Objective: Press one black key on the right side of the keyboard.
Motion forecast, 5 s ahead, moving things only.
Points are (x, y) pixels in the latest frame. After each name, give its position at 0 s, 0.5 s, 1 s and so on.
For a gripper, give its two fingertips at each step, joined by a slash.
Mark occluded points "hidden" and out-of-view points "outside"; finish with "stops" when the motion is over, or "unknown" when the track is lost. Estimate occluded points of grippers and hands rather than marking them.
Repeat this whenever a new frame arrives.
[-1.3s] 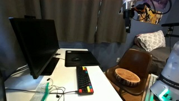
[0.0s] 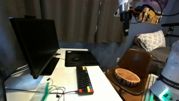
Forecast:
gripper: (126, 36)/(126, 35) (116, 46)/(119, 46) (101, 48)/(104, 50) (97, 50)/(100, 53) (96, 50)/(99, 54) (90, 56)/(91, 59) (86, 60)/(86, 61) (86, 64)/(86, 64) (85, 67)/(85, 67) (83, 67)/(83, 67) (82, 67)/(82, 67)

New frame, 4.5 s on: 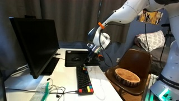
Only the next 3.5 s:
gripper: (82, 67)/(82, 67) (82, 67)/(82, 67) (82, 68)/(82, 68) (82, 68)/(82, 68) (80, 66)/(80, 66) (81, 64)/(81, 64) (86, 54)/(86, 56) (91, 45)/(92, 47)

